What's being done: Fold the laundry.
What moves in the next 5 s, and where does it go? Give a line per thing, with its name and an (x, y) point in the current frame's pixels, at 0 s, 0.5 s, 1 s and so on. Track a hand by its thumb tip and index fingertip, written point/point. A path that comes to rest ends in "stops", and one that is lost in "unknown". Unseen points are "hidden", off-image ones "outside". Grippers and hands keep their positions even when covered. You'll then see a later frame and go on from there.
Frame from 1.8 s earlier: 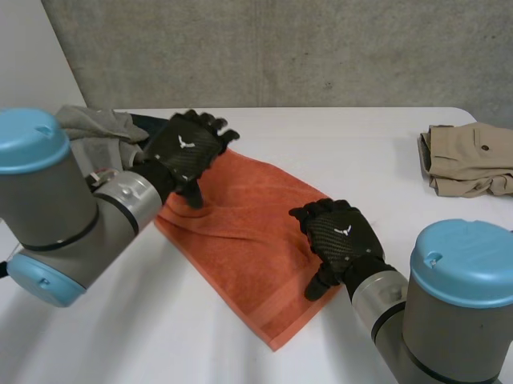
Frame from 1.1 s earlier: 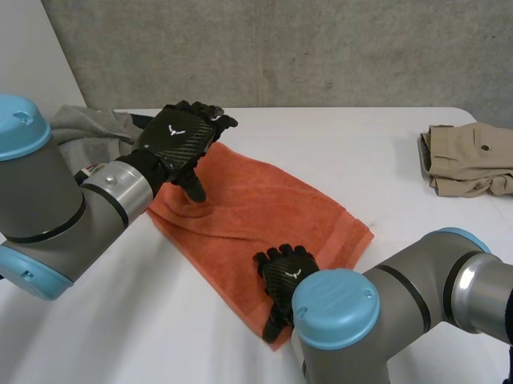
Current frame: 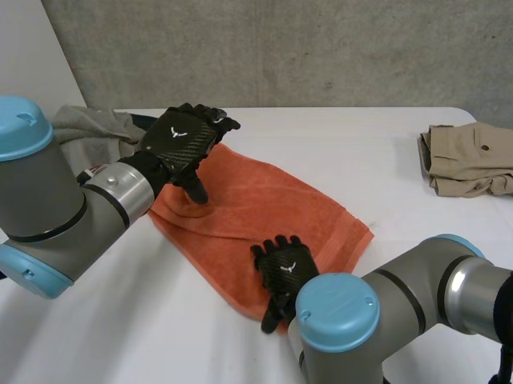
orange towel: (253, 226) (246, 200) (259, 174) (252, 198) (251, 216) (267, 210) (281, 206) (284, 202) (288, 190) (293, 111) (288, 87)
left gloved robot hand: (203, 201)/(238, 126) (186, 195)/(217, 123) (196, 209)/(213, 165) (204, 200)/(214, 169) (200, 199)/(213, 158) (196, 219)/(212, 167) (168, 251)/(188, 200) (171, 228)/(186, 190) (163, 187)/(174, 158) (128, 122)/(141, 86) outside
right gloved robot hand: (267, 330)/(254, 249) (288, 224)/(278, 177) (301, 110)/(298, 76) (360, 123)/(356, 93) (404, 174)/(397, 147) (417, 191)/(410, 166) (426, 205)/(420, 181) (429, 201)/(422, 177) (447, 182)/(440, 159) (497, 135)/(487, 112) outside

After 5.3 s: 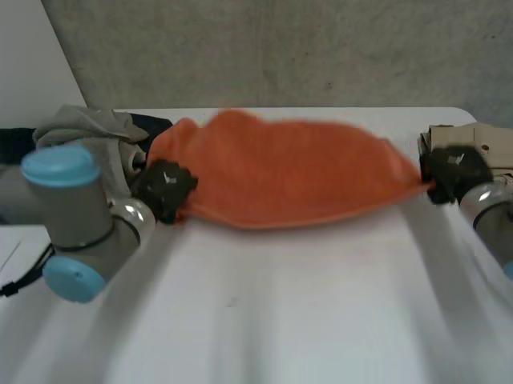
orange towel: (282, 170) (285, 181) (287, 191) (295, 187) (295, 187) (298, 161) (300, 135) (303, 109) (298, 160) (293, 201) (294, 200)
left gloved robot hand: (170, 220)/(191, 189) (166, 232)/(187, 192) (163, 243)/(183, 195) (195, 226)/(215, 182) (195, 203)/(211, 178) (179, 188)/(195, 162) (163, 173)/(179, 146) (147, 158)/(163, 130) (142, 214)/(157, 180) (143, 254)/(156, 218) (152, 239)/(163, 210)
right gloved robot hand: (434, 198)/(425, 176) (436, 210)/(428, 187) (439, 222)/(430, 198) (446, 222)/(438, 198) (447, 223)/(438, 200) (463, 192)/(454, 169) (479, 161)/(470, 138) (495, 130)/(486, 106) (476, 184)/(465, 162) (461, 229)/(448, 207) (467, 232)/(452, 209)

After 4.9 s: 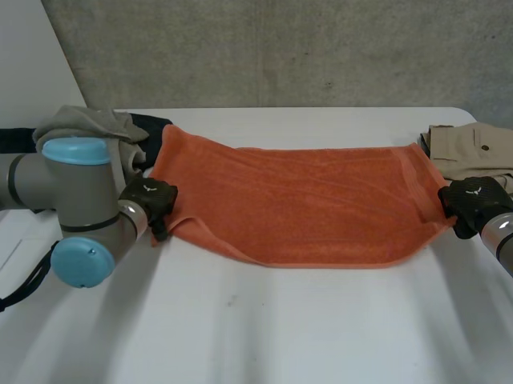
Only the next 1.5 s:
orange towel: (293, 201) (298, 194) (306, 201) (330, 54)
left gloved robot hand: (162, 238)/(172, 208) (111, 246)/(131, 218) (123, 161)/(146, 135) (112, 72)/(124, 43)
right gloved robot hand: (460, 234)/(446, 211) (493, 226)/(476, 202) (507, 174)/(490, 150) outside

